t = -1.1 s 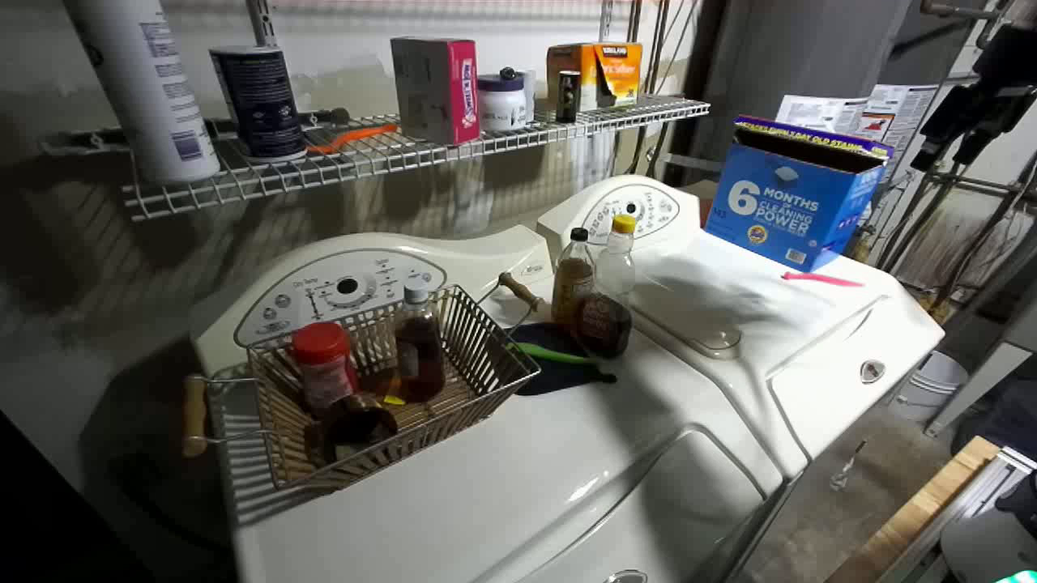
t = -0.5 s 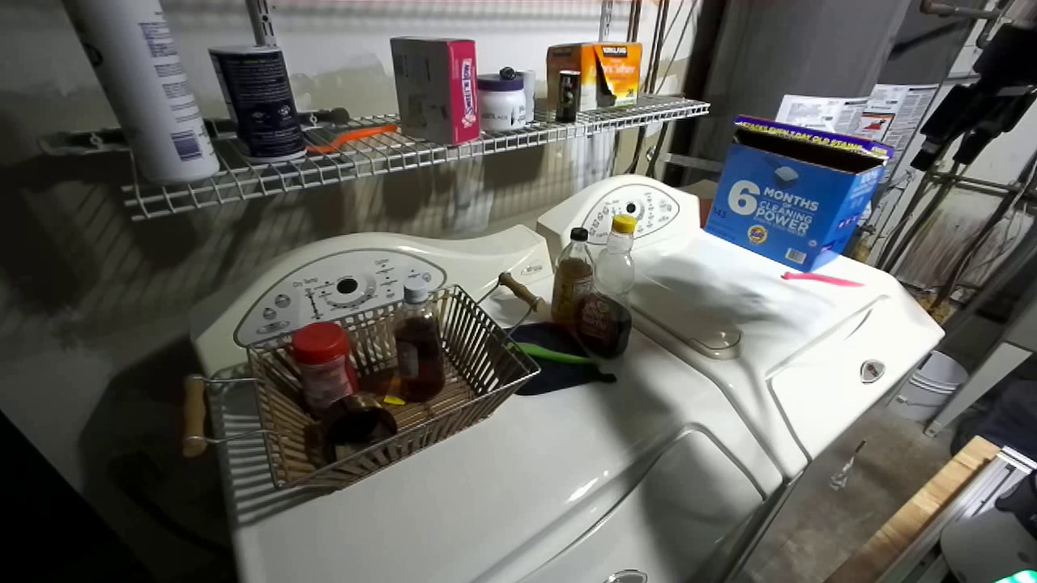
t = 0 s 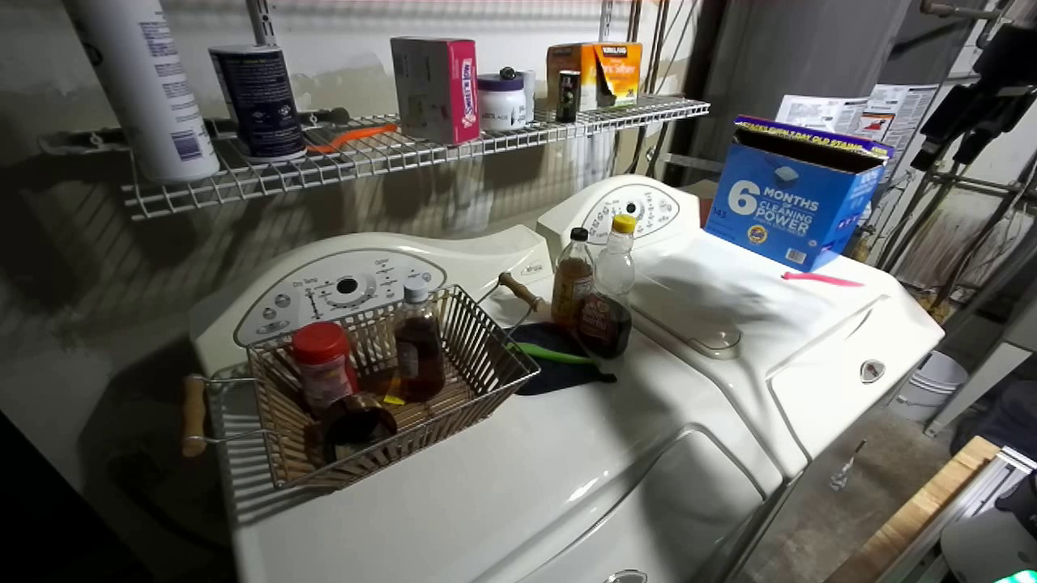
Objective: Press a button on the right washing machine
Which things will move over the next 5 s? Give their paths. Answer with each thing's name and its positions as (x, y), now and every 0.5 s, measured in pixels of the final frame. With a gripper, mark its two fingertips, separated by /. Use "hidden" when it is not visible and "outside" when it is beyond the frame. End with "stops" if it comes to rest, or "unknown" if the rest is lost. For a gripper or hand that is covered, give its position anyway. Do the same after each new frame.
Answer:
gripper: (959, 161)/(919, 168) (908, 162)/(875, 175) (824, 168)/(798, 182) (758, 181)/(739, 189) (708, 192)/(702, 194) (682, 202)/(681, 203) (676, 213)/(676, 213) (676, 211)/(675, 211) (667, 220)/(667, 220) (655, 223)/(655, 223) (650, 230)/(650, 230)

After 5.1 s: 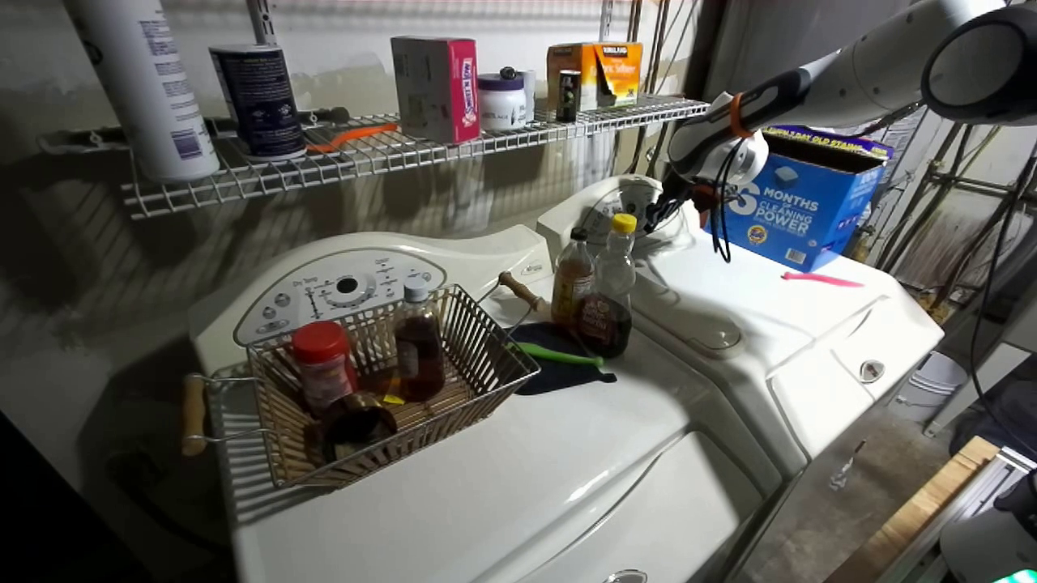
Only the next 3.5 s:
gripper: (648, 231)/(648, 231) (646, 232)/(645, 232) (645, 232)/(645, 232) (645, 232)/(644, 232) (644, 233)/(644, 233) (645, 235)/(644, 235) (672, 235)/(656, 238) (713, 222)/(686, 229)

